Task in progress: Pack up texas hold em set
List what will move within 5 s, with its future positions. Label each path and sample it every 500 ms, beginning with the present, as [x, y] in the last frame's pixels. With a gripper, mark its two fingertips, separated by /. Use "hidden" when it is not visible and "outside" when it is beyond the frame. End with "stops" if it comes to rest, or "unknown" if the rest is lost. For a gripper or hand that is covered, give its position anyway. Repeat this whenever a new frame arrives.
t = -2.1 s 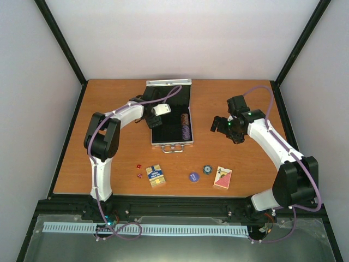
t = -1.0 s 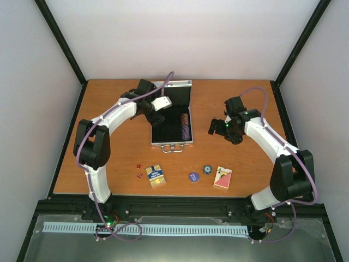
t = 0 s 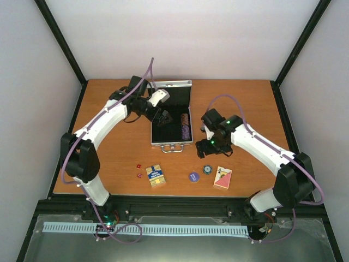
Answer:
teal poker chip stack: [207, 170] [207, 170] [207, 170] [207, 170] [207, 170] [207, 168] [204, 150] [193, 130] [188, 118] [190, 112] [189, 107]
robot's left gripper: [160, 111]/[172, 120] [157, 115]/[171, 122] [157, 116]/[170, 123] [156, 119]/[169, 125] [156, 118]/[169, 125] [156, 118]/[169, 125] [156, 120]/[169, 126] [170, 132]/[181, 140] [173, 126]/[185, 131] [178, 116]/[186, 118] [177, 109]/[190, 112]
robot's right gripper: [199, 155]/[217, 151] [197, 168]/[215, 164] [199, 170]/[213, 167] [200, 172]/[214, 170] [203, 172]/[213, 170] [204, 172]/[212, 170] [199, 151]/[207, 150] [190, 128]/[197, 131] [185, 115]/[191, 120] [186, 108]/[191, 114] [185, 103]/[190, 109]

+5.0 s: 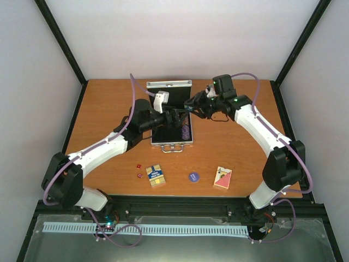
teal poker chip stack: [189, 107] [187, 104] [187, 104] [187, 104] [187, 105] [187, 105] [187, 105] [181, 115] [166, 126] [158, 123] [157, 121]
robot's left gripper: [177, 109]/[189, 112] [179, 109]/[192, 112] [181, 104]/[193, 105] [182, 102]/[193, 103] [190, 102]/[191, 102] [190, 102]/[192, 103] [189, 104]/[191, 105] [182, 118]/[184, 119] [163, 128]/[165, 129] [156, 125]/[157, 127] [151, 124]/[153, 126]
robot's right gripper: [185, 103]/[190, 110] [184, 100]/[189, 107] [184, 100]/[188, 107] [183, 99]/[188, 106] [184, 100]/[188, 107] [184, 100]/[189, 108] [180, 99]/[191, 115] [193, 94]/[206, 108] [210, 111]/[227, 122] [215, 118]/[233, 128] [223, 121]/[239, 133]

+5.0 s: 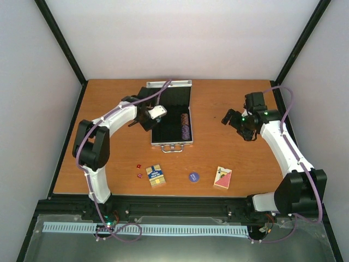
robot's left gripper: [151, 124]/[153, 126] [154, 125]/[155, 127] [156, 129]/[157, 131] [156, 128]/[157, 130] [155, 125]/[156, 127] [154, 119]/[157, 127] [153, 117]/[156, 127] [151, 114]/[156, 126] [152, 109]/[157, 122] [152, 109]/[157, 121] [151, 105]/[158, 120]
robot's right gripper: [223, 121]/[239, 133] [222, 125]/[238, 137] [225, 123]/[241, 136] [227, 124]/[242, 137] [228, 126]/[243, 140] [228, 128]/[243, 141] [227, 130]/[242, 143] [227, 130]/[242, 143] [226, 131]/[241, 144] stops

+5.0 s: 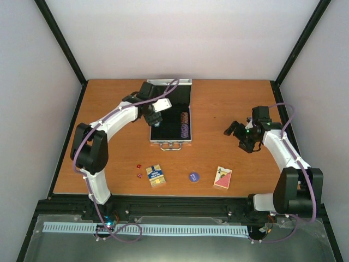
robot's left gripper: [151, 104]/[158, 119] [146, 107]/[156, 123] [148, 109]/[157, 125] [148, 113]/[157, 128] [148, 111]/[157, 126] [147, 108]/[156, 122] [147, 109]/[156, 123] [147, 105]/[156, 120] [148, 106]/[157, 121] [146, 100]/[158, 116] [137, 97]/[155, 108]
robot's right gripper: [225, 133]/[239, 146] [224, 132]/[239, 145] [224, 132]/[238, 145] [224, 132]/[238, 145] [224, 132]/[238, 145] [224, 133]/[239, 145] [224, 133]/[238, 145] [224, 134]/[238, 147] [224, 134]/[238, 147] [223, 134]/[238, 146] [218, 133]/[235, 141]

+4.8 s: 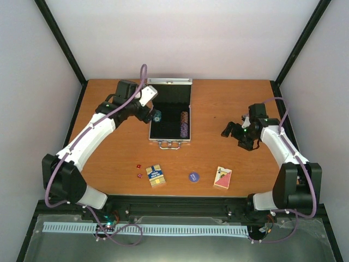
red card deck: [222, 178] [222, 178] [222, 178] [222, 178] [222, 178] [222, 178] [222, 178] [207, 146] [186, 122] [167, 106] [165, 114]
robot's left gripper: [141, 97]/[156, 111] [134, 102]/[154, 107] [127, 112]/[147, 112] [130, 117]/[150, 118] [133, 122]/[151, 123] [133, 122]/[151, 123] [133, 122]/[151, 123] [130, 123]/[149, 125] [116, 119]/[137, 121] [112, 119]/[134, 121] [111, 122]/[133, 124]
robot's right gripper: [222, 134]/[238, 145] [208, 135]/[227, 140] [211, 153]/[232, 156] [211, 168]/[232, 173] [213, 172]/[234, 178] [215, 175]/[234, 180] [216, 174]/[229, 178] [203, 140]/[215, 147] [174, 105]/[184, 114] [167, 97]/[175, 107] [164, 99]/[170, 111]

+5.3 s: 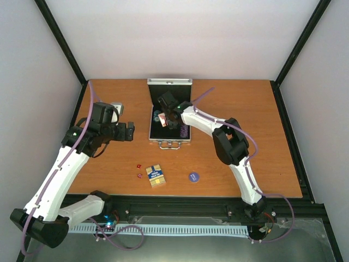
red card deck: [165, 119] [166, 116] [166, 111] [167, 111] [169, 112] stops
robot's left gripper: [112, 126]/[134, 128] [114, 128]/[135, 130] [114, 129]/[135, 131] [115, 129]/[136, 132] [115, 129]/[136, 132] [115, 129]/[136, 132] [114, 129]/[136, 132] [114, 128]/[135, 132] [114, 129]/[135, 132] [115, 129]/[136, 133] [117, 131]/[138, 134]
robot's right gripper: [168, 111]/[172, 122] [171, 108]/[173, 120] [171, 102]/[171, 114] [171, 105]/[171, 117] [172, 105]/[172, 117] [172, 102]/[172, 119] [172, 97]/[172, 115] [168, 92]/[177, 110] [168, 106]/[186, 113] [168, 112]/[186, 114] [169, 105]/[187, 110]

